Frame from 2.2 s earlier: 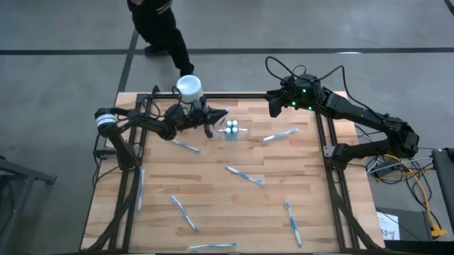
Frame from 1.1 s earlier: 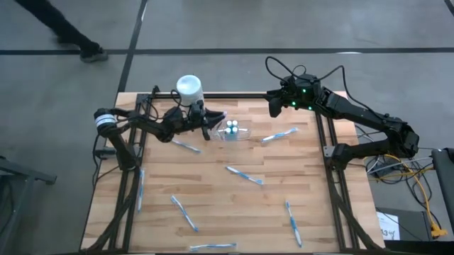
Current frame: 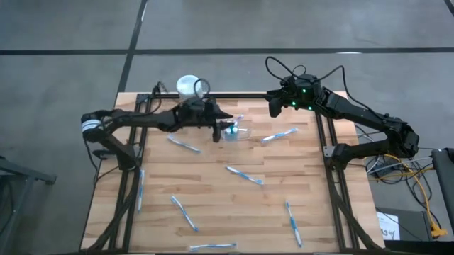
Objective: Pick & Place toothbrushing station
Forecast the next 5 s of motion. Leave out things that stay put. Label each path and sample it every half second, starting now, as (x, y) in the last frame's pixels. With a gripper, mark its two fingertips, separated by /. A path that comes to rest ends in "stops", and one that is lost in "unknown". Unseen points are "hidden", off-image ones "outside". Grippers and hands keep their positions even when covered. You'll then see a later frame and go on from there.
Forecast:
purple toothbrush: (229, 125) (229, 125) (228, 125) (227, 125) (227, 125) (223, 124) (215, 124) stops
robot's left gripper: (232, 116)/(234, 122) (235, 111)/(237, 119) (241, 113)/(243, 123) (242, 114)/(245, 123) (243, 118)/(243, 119) (242, 115)/(242, 117) (243, 114)/(243, 115) (230, 113)/(230, 114) (215, 119)/(215, 119) (212, 118)/(213, 121) (209, 113)/(212, 122)

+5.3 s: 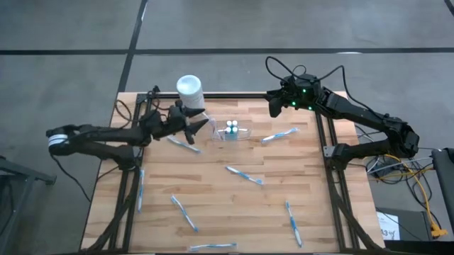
robot's left gripper: (205, 110)/(208, 119) (201, 112)/(205, 122) (198, 117)/(201, 127) (195, 120)/(197, 131) (196, 120)/(199, 131) (207, 118)/(210, 128) (227, 118)/(229, 129) (239, 128)/(240, 138) (243, 131)/(244, 141) (240, 132)/(241, 138) (238, 136)/(238, 136)

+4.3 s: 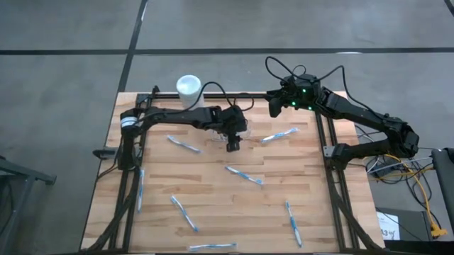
clear holder with small bottles: (232, 132) (231, 132) (225, 134) (218, 136) (221, 133) stops
robot's left gripper: (241, 131)/(241, 139) (240, 134)/(240, 137) (233, 140)/(233, 140) (226, 146)/(226, 146) (231, 138)/(231, 138) (235, 133)/(235, 133) (235, 125)/(235, 126) (238, 118)/(239, 124) (218, 112)/(221, 123) (205, 120)/(209, 131) (203, 117)/(206, 128)
robot's right gripper: (263, 96)/(266, 93) (263, 96)/(266, 93) (263, 96)/(266, 94) (263, 96)/(266, 93) (263, 96)/(266, 93) (263, 96)/(266, 93) (263, 96)/(266, 93) (263, 96)/(266, 93) (263, 96)/(266, 93) (262, 95)/(266, 93) (252, 111)/(254, 108)

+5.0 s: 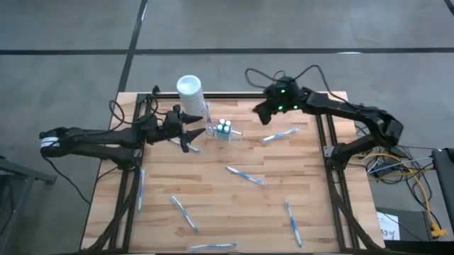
robot's left gripper: (203, 117)/(206, 128) (202, 118)/(205, 129) (194, 120)/(196, 132) (194, 121)/(196, 132) (194, 121)/(197, 132) (194, 121)/(197, 132) (194, 122)/(197, 132) (194, 123)/(197, 133) stops
robot's right gripper: (252, 111)/(254, 108) (245, 115)/(245, 112) (240, 97)/(241, 94) (242, 86)/(242, 82) (254, 90)/(257, 88) (280, 95)/(285, 96) (287, 112)/(292, 115) (287, 120)/(292, 124) (289, 127)/(293, 130) (290, 128)/(293, 132) (288, 130)/(291, 133)

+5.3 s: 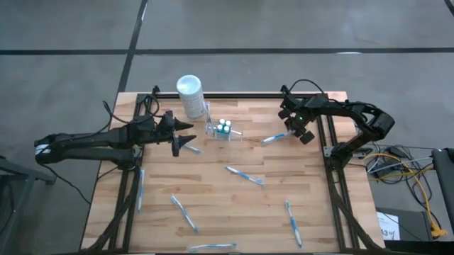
wrapped blue toothbrush: (279, 137) (285, 140) (277, 130) (259, 111) (239, 110) (229, 117) (231, 120) stops
robot's right gripper: (288, 132)/(291, 135) (290, 134)/(290, 135) (279, 121)/(279, 121) (260, 99)/(260, 99) (238, 100)/(238, 100) (224, 108)/(224, 108) (229, 113)/(229, 113) (229, 113)/(230, 112) (228, 115)/(231, 111) (234, 110)/(237, 107) (243, 133)/(245, 131)

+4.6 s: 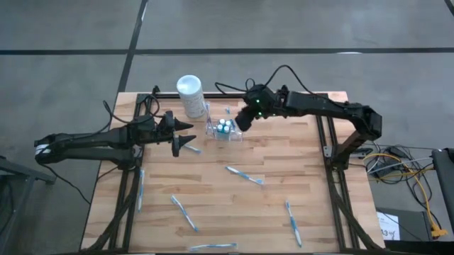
wrapped blue toothbrush: (245, 176) (245, 176) (245, 176) (245, 176) (245, 176) (245, 176) (245, 176) (245, 176) (244, 176) (247, 174) (247, 157)
robot's right gripper: (238, 114)/(241, 111) (244, 139)/(247, 137) (260, 166)/(262, 164) (267, 181)/(270, 178) (262, 182)/(263, 178) (261, 179)/(262, 172) (260, 183)/(261, 176) (262, 188)/(263, 181) (264, 186)/(264, 184) (268, 182)/(268, 182) (264, 168)/(264, 168)

